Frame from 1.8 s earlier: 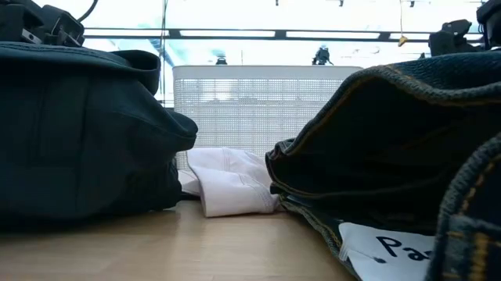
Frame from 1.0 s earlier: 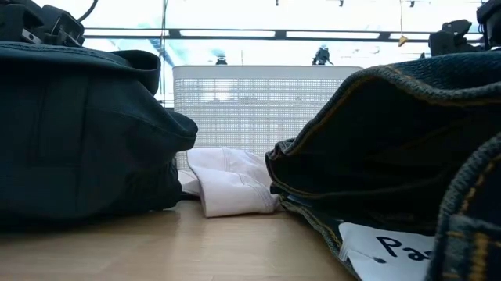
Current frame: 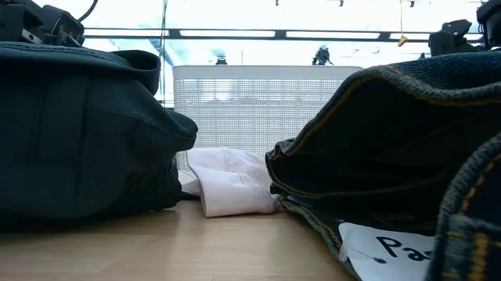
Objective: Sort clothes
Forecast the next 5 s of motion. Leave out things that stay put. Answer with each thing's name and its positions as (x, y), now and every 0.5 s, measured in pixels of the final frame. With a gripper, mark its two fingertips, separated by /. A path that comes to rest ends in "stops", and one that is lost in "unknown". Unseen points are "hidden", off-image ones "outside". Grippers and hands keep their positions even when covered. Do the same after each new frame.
robot's right gripper: (379, 85)/(381, 90) (379, 85)/(381, 90) (379, 85)/(381, 90) (379, 85)/(381, 90) (379, 85)/(381, 90) (379, 85)/(381, 90) (379, 85)/(381, 90) (379, 84)/(381, 89) (379, 86)/(381, 90) (382, 67)/(383, 71) (393, 32)/(393, 37)

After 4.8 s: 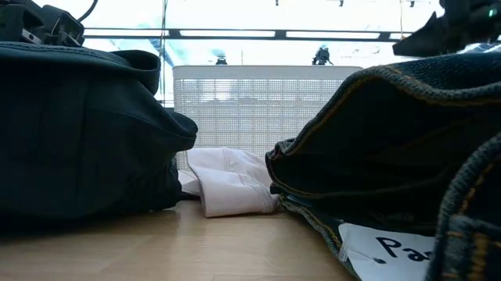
pale pink garment: (239, 182) (239, 182) (239, 182) (239, 182) (239, 182) (239, 182) (238, 182) (241, 164) (260, 87) (288, 20) (297, 4)
robot's right gripper: (392, 47)/(393, 52) (382, 19)/(382, 22) outside (348, 5)/(348, 7) (299, 33)/(297, 47) (249, 112)/(249, 119) (256, 181)/(256, 180) (254, 145)/(254, 146) (265, 24)/(265, 24) outside outside

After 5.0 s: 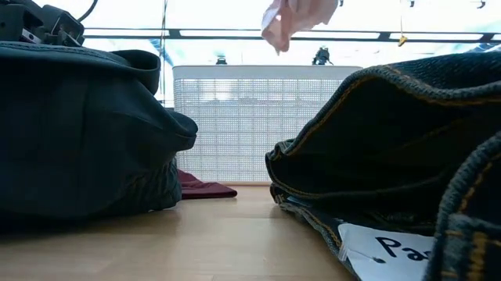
pale pink garment: (297, 4) (276, 55) hidden hidden hidden hidden hidden hidden hidden hidden hidden
robot's right gripper: outside (268, 25)/(268, 25) (270, 96)/(272, 97) (277, 59)/(283, 67) outside/(319, 14) (375, 17)/(387, 31) (392, 74)/(403, 86) (386, 139)/(409, 152) (399, 170)/(423, 180) (403, 150)/(404, 150) (395, 65)/(395, 65)

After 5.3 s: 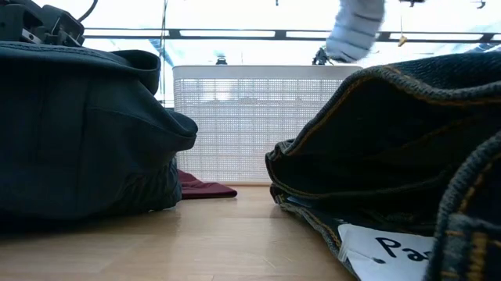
white striped sock: (356, 25) (301, 21) hidden hidden hidden hidden hidden hidden hidden hidden hidden
robot's right gripper: (355, 7)/(355, 7) (302, 11)/(302, 11) (284, 77)/(285, 78) (277, 77)/(282, 81) (294, 20)/(300, 34) outside outside/(356, 7) (372, 59)/(350, 79) (394, 130)/(354, 149) (416, 195)/(395, 203) (394, 106)/(390, 109)

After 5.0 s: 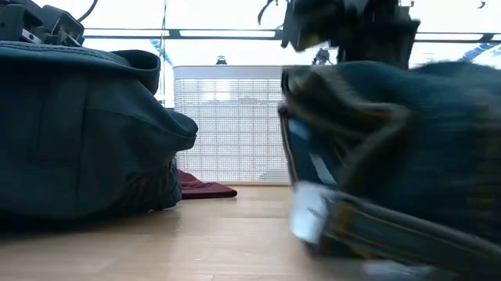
blue denim jeans: (403, 162) (378, 119) (387, 94) (370, 91) (329, 105) (329, 117) (328, 125) (329, 133) stops
robot's right gripper: (394, 106)/(390, 109) (384, 39)/(381, 44) outside outside outside outside (266, 23)/(267, 25) (273, 51)/(276, 53) outside/(318, 5) outside (496, 52)/outside

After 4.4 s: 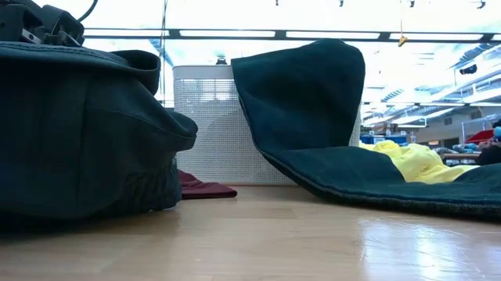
blue denim jeans: (330, 137) (330, 137) (330, 137) (333, 140) (338, 149) (339, 153) (337, 154) (318, 156) (285, 109) (299, 68) (316, 42)
robot's right gripper: outside (469, 32)/(484, 44) outside outside (469, 141)/(470, 141) (468, 126)/(476, 136) (482, 146)/outside (455, 168)/(468, 192) (344, 80)/(344, 81) outside outside

